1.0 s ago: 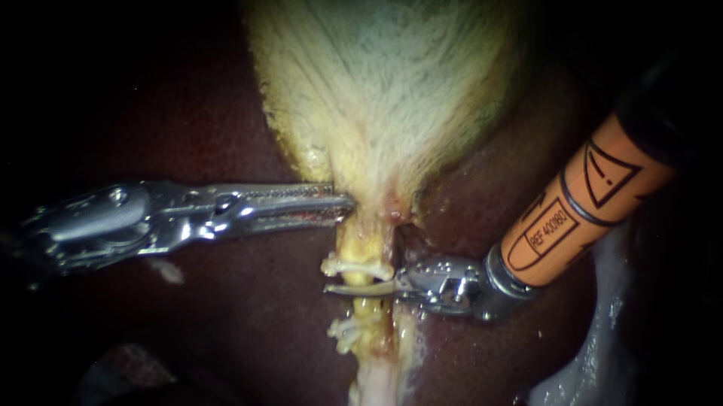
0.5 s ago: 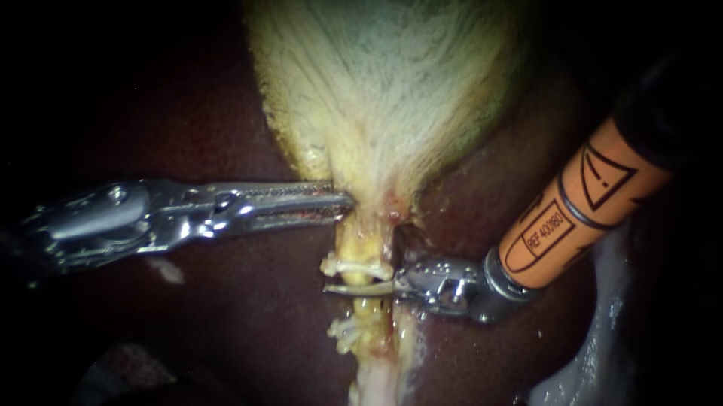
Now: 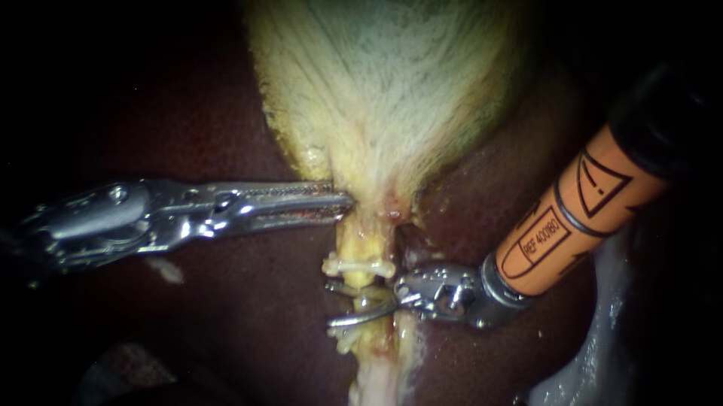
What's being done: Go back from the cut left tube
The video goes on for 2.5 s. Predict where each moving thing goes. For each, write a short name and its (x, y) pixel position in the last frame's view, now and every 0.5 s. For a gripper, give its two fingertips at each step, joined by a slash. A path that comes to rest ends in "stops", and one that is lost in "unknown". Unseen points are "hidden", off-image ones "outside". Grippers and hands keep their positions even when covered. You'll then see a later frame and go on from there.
left gripper: (354, 198)/(351, 211) (353, 198)/(350, 211) (351, 197)/(349, 211) (350, 197)/(348, 211) (361, 212)/(358, 229) (368, 218)/(363, 235)
right gripper: (327, 284)/(329, 324) (350, 300)/(360, 346) (406, 287)/(426, 342) (465, 217)/(481, 282) (465, 219)/(481, 283) (464, 224)/(480, 289)

